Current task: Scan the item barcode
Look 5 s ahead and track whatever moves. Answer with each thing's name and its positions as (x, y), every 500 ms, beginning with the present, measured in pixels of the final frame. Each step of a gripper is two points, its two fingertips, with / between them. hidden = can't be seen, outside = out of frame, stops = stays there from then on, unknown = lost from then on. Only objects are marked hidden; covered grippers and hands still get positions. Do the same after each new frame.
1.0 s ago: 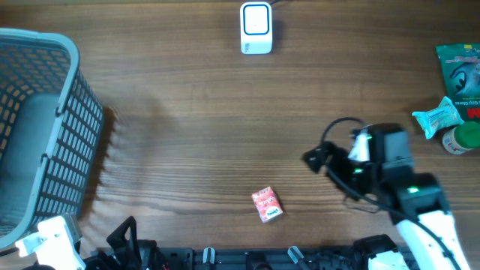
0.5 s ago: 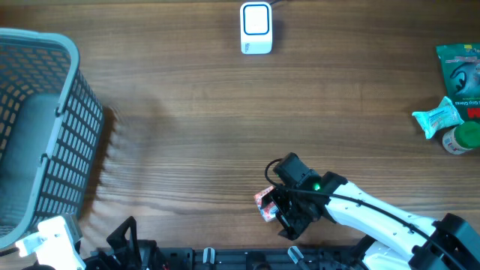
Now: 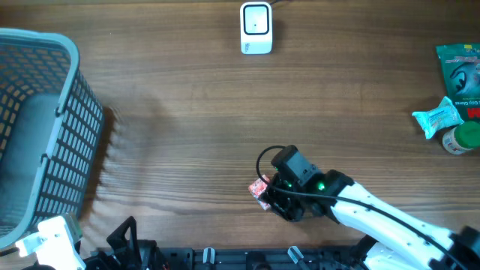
small red tissue pack: (262, 192) (261, 184) (260, 175) (263, 170) (269, 166) (265, 177) (254, 146) (249, 37) (249, 14) (372, 31) (430, 78)
robot's right gripper: (261, 199)/(271, 208) (271, 194)/(285, 205) (262, 185)/(263, 185) (264, 162)/(290, 171) (276, 159)/(289, 165) (272, 176)/(272, 177) (262, 143)/(263, 144) (262, 12)/(264, 12) (262, 6)/(264, 5) (378, 7)/(381, 6) (421, 51)/(460, 63)

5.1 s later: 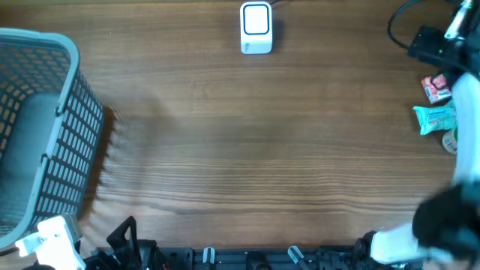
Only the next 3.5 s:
robot's left gripper: (82, 235)/(131, 220) (82, 235)/(131, 220) (82, 235)/(131, 220) (82, 235)/(131, 220) (82, 235)/(131, 220) (80, 227)/(129, 212) (121, 140)/(162, 140) (124, 144)/(164, 142)
robot's right gripper: (422, 38)/(464, 50) (398, 85)/(451, 82) (349, 141)/(395, 121) (336, 142)/(370, 136) (339, 141)/(379, 134) stops

